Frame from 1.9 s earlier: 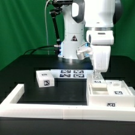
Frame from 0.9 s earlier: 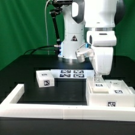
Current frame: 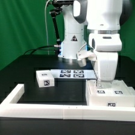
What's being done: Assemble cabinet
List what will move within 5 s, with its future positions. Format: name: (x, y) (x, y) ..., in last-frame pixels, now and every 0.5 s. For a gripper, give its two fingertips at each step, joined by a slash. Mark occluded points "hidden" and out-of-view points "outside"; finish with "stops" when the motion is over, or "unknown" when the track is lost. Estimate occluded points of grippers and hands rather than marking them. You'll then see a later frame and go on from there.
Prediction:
gripper: (100, 87)/(99, 86) (100, 86)/(97, 82) (100, 75)/(97, 71) (99, 75)/(98, 71) (93, 76)/(103, 72) (92, 76)/(109, 72) (92, 76)/(115, 73) (92, 78)/(115, 76) (91, 88)/(115, 86) (91, 93)/(114, 91) (95, 93)/(109, 92)

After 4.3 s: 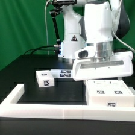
white cabinet door: (100, 88) (100, 88) (99, 86) (98, 83) (100, 79) (100, 79) (101, 80) (103, 81) (104, 84) (104, 89) (104, 89)
white cabinet body: (109, 94) (109, 94) (108, 92) (107, 90) (109, 84) (109, 83) (110, 82) (112, 82) (113, 84) (113, 87) (113, 87)
gripper: (92, 92)/(115, 90) (91, 94)/(114, 92) (99, 93)/(103, 92) (100, 85)/(100, 85) (104, 69)/(104, 69) (107, 65)/(107, 65) (108, 61)/(108, 61) (110, 60)/(110, 60) (109, 58)/(109, 58) (110, 58)/(111, 57) (91, 67)/(108, 65)

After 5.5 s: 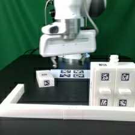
white cabinet top block: (45, 78) (45, 78) (45, 78) (45, 78) (45, 78) (45, 78) (45, 78) (46, 78) (50, 76) (64, 66) (81, 53)
gripper: (57, 68)/(78, 65) (51, 68)/(72, 65) (45, 69)/(65, 66) (34, 73)/(54, 70) (34, 73)/(54, 71) (37, 76)/(56, 74) (36, 78)/(55, 76) (35, 79)/(54, 77) (38, 79)/(51, 77) (55, 68)/(68, 66) (72, 52)/(87, 51)

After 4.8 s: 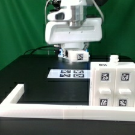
white cabinet top block: (77, 55) (87, 49) (91, 45) (103, 38) (106, 42) (112, 47) (116, 51) (118, 55) (117, 57) (117, 57) (115, 57)
gripper: (65, 57)/(80, 56) (77, 50)/(93, 49) (80, 47)/(96, 45) (89, 40)/(108, 38) (93, 43)/(111, 41) (99, 51)/(117, 48) (105, 52)/(123, 50) (104, 58)/(123, 55) (104, 59)/(122, 56) (104, 59)/(123, 56) (105, 58)/(126, 57)

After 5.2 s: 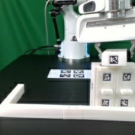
white cabinet door: (106, 90) (106, 89) (107, 88) (106, 87) (103, 88) stops
gripper: (106, 58)/(127, 57) (110, 57)/(129, 58) (113, 57)/(129, 58) (121, 56)/(127, 57) (125, 55)/(128, 57) (122, 47)/(129, 47) (117, 45)/(133, 45) (113, 46)/outside (110, 47)/outside (110, 49)/outside (114, 51)/(125, 45)

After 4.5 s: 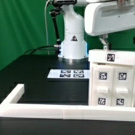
white cabinet door: (102, 88) (102, 88) (102, 88) (102, 89) (103, 89) (104, 89) (105, 89) (105, 88) (107, 88) stops
white cabinet body: (112, 86) (112, 86) (112, 86) (112, 86) (112, 86) (113, 86) (114, 87) (115, 86) (116, 86) stops
white cabinet top block: (113, 57) (113, 57) (113, 57) (113, 58) (114, 58) (115, 58) (117, 58) (115, 58) (117, 58) (118, 57) (118, 56)
gripper: (110, 49)/outside (114, 51)/(125, 45) (111, 53)/(117, 47) (108, 58)/(115, 52) (108, 58)/(115, 53) (105, 57)/(122, 54) (105, 57)/(126, 55) (107, 56)/(128, 56) (113, 55)/(129, 55) (116, 55)/(127, 55) (120, 54)/(121, 55)

